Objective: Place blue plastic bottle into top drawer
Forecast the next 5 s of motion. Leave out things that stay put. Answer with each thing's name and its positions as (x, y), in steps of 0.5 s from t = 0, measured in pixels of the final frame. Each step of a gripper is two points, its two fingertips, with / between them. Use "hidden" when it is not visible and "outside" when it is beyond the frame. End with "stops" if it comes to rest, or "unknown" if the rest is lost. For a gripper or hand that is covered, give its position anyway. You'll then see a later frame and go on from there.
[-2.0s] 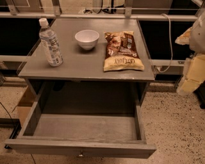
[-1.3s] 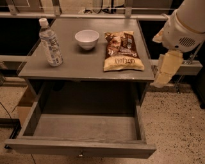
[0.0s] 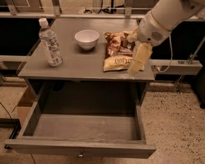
robot gripper: (131, 73)/(127, 38) (124, 72)/(121, 39) (124, 71)/(120, 39) (119, 65)/(117, 37) (113, 60)/(113, 33) (100, 58)/(100, 33) (95, 58)/(95, 32) (85, 58)/(85, 33) (78, 58)/(76, 33) (74, 57)/(71, 33) (70, 56)/(66, 33)

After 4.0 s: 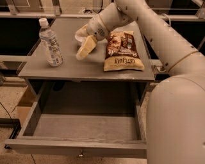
robot gripper: (78, 58)/(76, 33) (74, 57)/(71, 33) (70, 56)/(66, 33) (65, 57)/(61, 34) (64, 58)/(60, 35) (57, 59)/(54, 36) (54, 59)/(52, 37) (51, 57)/(51, 40) (50, 55)/(50, 41) (49, 55)/(50, 41) (49, 54)/(50, 40)

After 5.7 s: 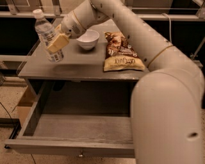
clear plastic water bottle: (49, 37) (54, 39) (58, 42) (60, 45) (65, 48) (70, 54) (75, 61) (83, 67) (91, 73) (92, 85) (92, 90)
robot gripper: (47, 51)/(48, 36) (52, 54)/(53, 38) (55, 57)/(57, 41) (57, 60)/(59, 44) (62, 65)/(64, 48) (66, 71)/(69, 54) (71, 78)/(74, 60) (77, 83)/(82, 65) (85, 88)/(90, 71) (85, 98)/(90, 82) (86, 103)/(91, 87)

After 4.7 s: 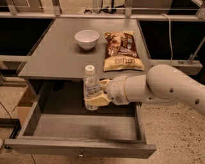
clear plastic water bottle: (92, 89) (93, 91) (94, 94) (95, 96) (95, 99) (98, 101) (99, 103) (99, 105) (98, 107) (98, 109) (100, 113)
robot gripper: (85, 102)/(91, 86) (86, 104)/(92, 88) (87, 106)/(93, 90) (88, 109)/(94, 93) (89, 111)/(95, 96) (91, 112)/(97, 98) (91, 113)/(98, 99) (91, 114)/(98, 101) (90, 116)/(97, 103) (91, 118)/(97, 105) (92, 122)/(99, 109)

